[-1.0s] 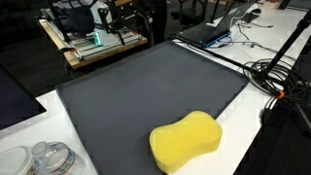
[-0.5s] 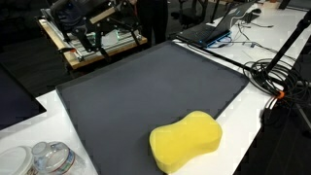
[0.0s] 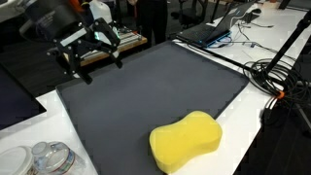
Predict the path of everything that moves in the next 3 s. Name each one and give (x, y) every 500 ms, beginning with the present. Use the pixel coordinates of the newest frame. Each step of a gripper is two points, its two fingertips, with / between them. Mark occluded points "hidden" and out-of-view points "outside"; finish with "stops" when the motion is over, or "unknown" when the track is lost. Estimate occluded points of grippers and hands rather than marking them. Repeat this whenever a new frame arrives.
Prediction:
gripper: (90, 82)/(119, 69) (84, 97)/(116, 82) (89, 100)/(128, 79) (103, 94)/(147, 70) (129, 73)/(172, 52) (155, 29)/(188, 16) (141, 9)/outside

